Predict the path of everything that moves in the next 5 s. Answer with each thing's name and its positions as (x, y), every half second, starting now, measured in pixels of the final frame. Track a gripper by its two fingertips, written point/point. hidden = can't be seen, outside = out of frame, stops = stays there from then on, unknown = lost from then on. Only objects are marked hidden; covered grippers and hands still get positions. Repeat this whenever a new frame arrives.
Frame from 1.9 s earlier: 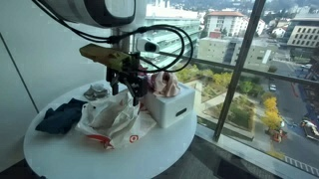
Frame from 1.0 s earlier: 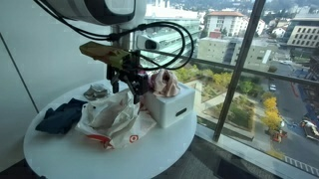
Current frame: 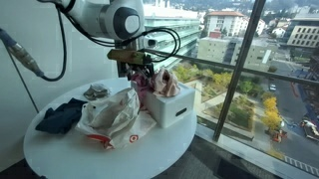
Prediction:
magenta cloth: (143, 85) (143, 85) (143, 85) (143, 86) (144, 85) (144, 78) (139, 62) (131, 48) (123, 55) (116, 68) (106, 74)
gripper: (148, 84)/(131, 81) (146, 68)/(131, 67) (148, 69)/(135, 69) (150, 75)/(140, 75) (146, 73)/(144, 73) (147, 55)/(146, 55) (141, 31)/(139, 31) (131, 9)/(128, 8) (124, 24)/(121, 23) (115, 28)/(112, 28) (102, 38)/(99, 37)

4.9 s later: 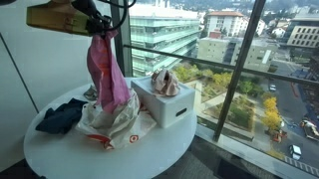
magenta cloth: (107, 74) (101, 79) (97, 83) (96, 91) (105, 98) (114, 106) (117, 112) (114, 115) (112, 118) (112, 122) (110, 121)
gripper: (104, 38)/(101, 37) (96, 46)/(93, 45) (90, 49)/(87, 48) (93, 61)/(89, 61) (110, 71)/(108, 70) (131, 81)/(129, 81) (126, 87)/(124, 87) (116, 90)/(114, 90) (119, 102)/(116, 102) (122, 118)/(120, 118) (123, 120)/(117, 120)

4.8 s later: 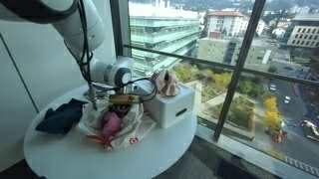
magenta cloth: (112, 124) (109, 118) (108, 114) (112, 117) (113, 120) stops
white and red plastic bag: (116, 122) (117, 113) (119, 108) (121, 112) (122, 117) stops
gripper: (122, 122)/(119, 122) (123, 107)/(112, 106) (127, 84)/(111, 80) (126, 98)/(111, 89) (125, 108)/(112, 97) (118, 94)/(105, 83) (133, 76)/(118, 68) (161, 70)/(146, 67) (179, 74)/(166, 73) (179, 81)/(168, 80) (170, 80)/(166, 79)

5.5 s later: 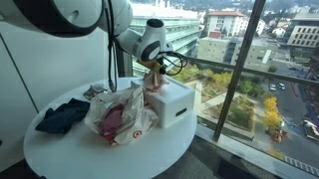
pale peach cloth: (155, 81) (147, 69) (138, 59) (126, 62) (109, 78) (106, 97) (108, 105) (110, 111) (112, 116) (113, 120) (113, 123)
gripper: (158, 72)/(157, 72) (148, 51)/(147, 50) (138, 35)/(137, 34) (125, 31)/(123, 30) (107, 47)/(105, 46) (103, 70)/(101, 69) (108, 73)/(107, 72) (114, 85)/(112, 85) (116, 100)/(115, 99) (125, 105)/(124, 105) (115, 116)/(114, 115)

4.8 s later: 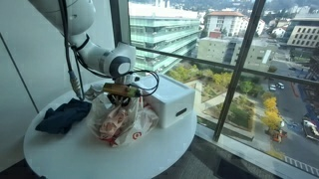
gripper: (120, 112)/(118, 112) (115, 120)/(114, 119) (124, 106)/(114, 105) (123, 91)/(106, 88) (118, 94)/(100, 91) (114, 102)/(95, 100) (93, 119)/(72, 120) (90, 130)/(68, 132) (98, 130)/(79, 135) (100, 133)/(87, 138) (96, 135)/(93, 137)

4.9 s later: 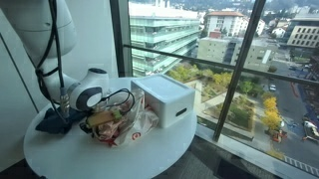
pale peach cloth: (110, 124) (105, 124) (105, 119) (107, 112) (101, 123) (99, 126) stops
white and red plastic bag: (123, 119) (121, 121) (119, 120) (117, 120) (114, 124) (111, 124) stops
gripper: (97, 135)/(93, 137) (87, 134)/(87, 134) (87, 120)/(87, 120) (85, 110)/(84, 110) (84, 123)/(79, 124) (97, 119)/(81, 122) (101, 121)/(80, 127) (96, 113)/(75, 120) (105, 119)/(85, 127) (106, 123)/(86, 131) (105, 123)/(86, 132)

